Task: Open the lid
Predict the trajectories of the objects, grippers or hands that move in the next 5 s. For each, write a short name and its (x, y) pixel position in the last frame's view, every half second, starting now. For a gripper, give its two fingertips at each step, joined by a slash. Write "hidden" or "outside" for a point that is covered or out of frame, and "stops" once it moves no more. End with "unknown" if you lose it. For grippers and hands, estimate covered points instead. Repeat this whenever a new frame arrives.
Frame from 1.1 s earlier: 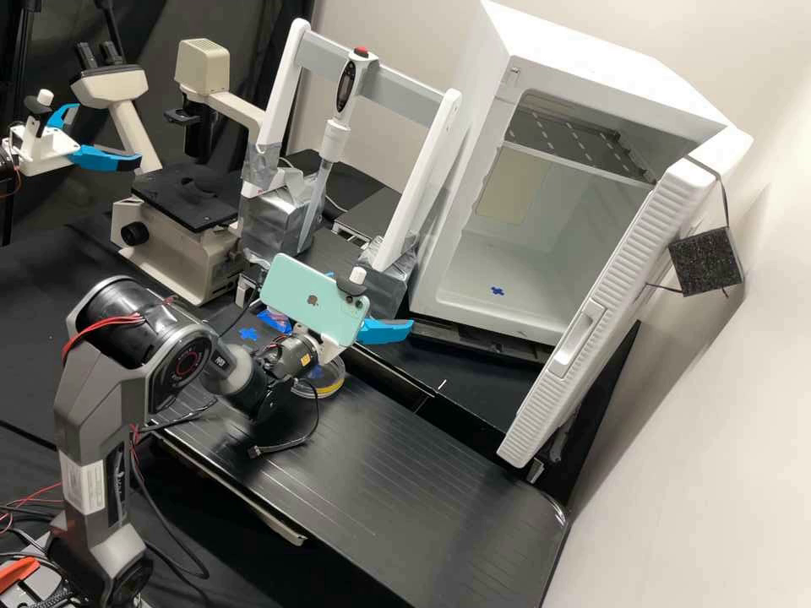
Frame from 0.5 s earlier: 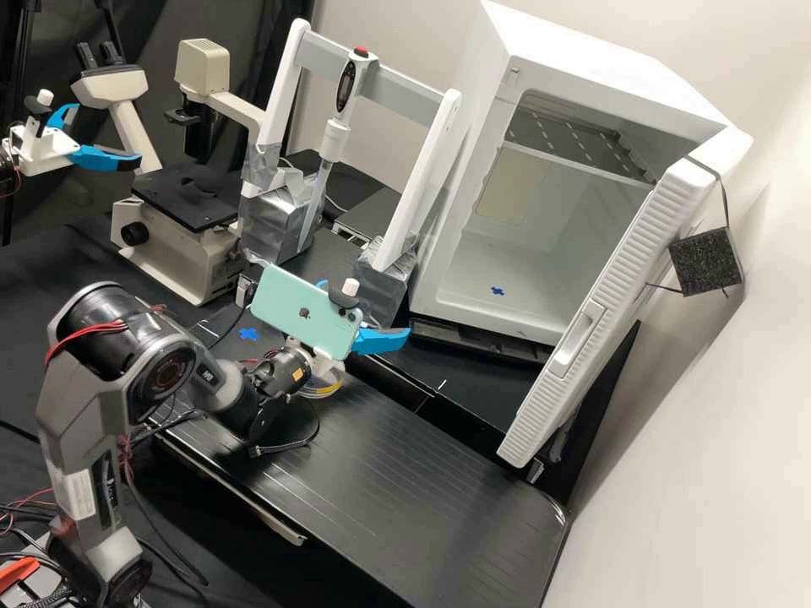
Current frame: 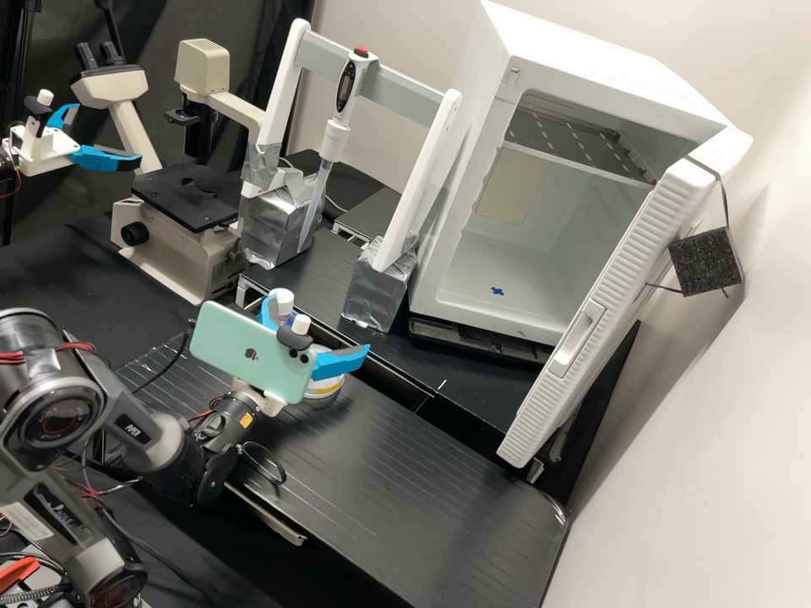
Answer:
robot's right gripper: (365, 349)/(293, 309) (363, 368)/(293, 326) (371, 366)/(301, 325) (372, 378)/(304, 336) (372, 377)/(302, 336) (371, 375)/(301, 335) (365, 369)/(293, 332) (362, 373)/(291, 337) (365, 374)/(294, 338) (371, 379)/(299, 340) (368, 388)/(298, 348)

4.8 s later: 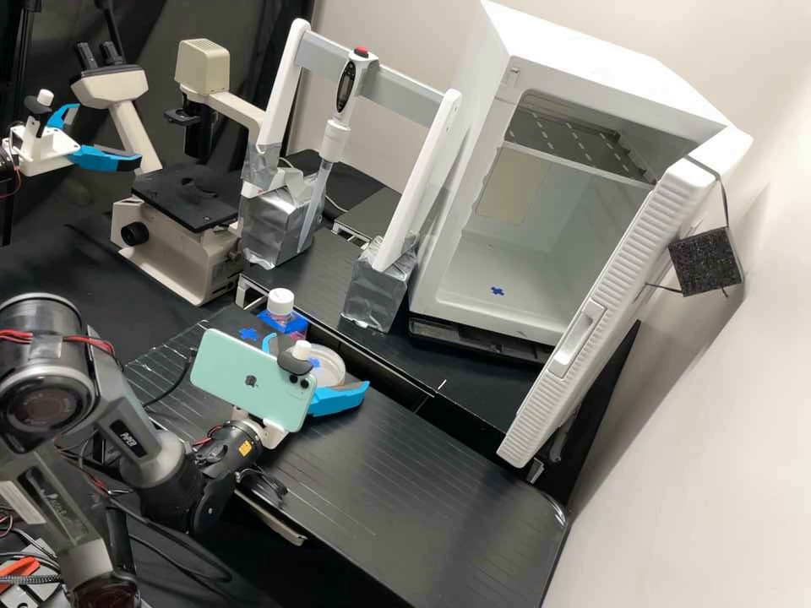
clear petri dish lid with blue mark: (313, 369) (313, 369) (313, 369) (313, 369) (313, 368) (313, 359) (350, 370) (382, 394) (393, 409) (392, 418) (392, 419)
robot's right gripper: (366, 386)/(295, 347) (369, 388)/(299, 347) (361, 377)/(310, 347) (358, 376)/(307, 347) (357, 376)/(306, 347) (358, 371)/(306, 341) (379, 382)/(330, 344) (421, 421)/(379, 373) (435, 436)/(393, 389) (439, 449)/(381, 386) (439, 448)/(382, 378)

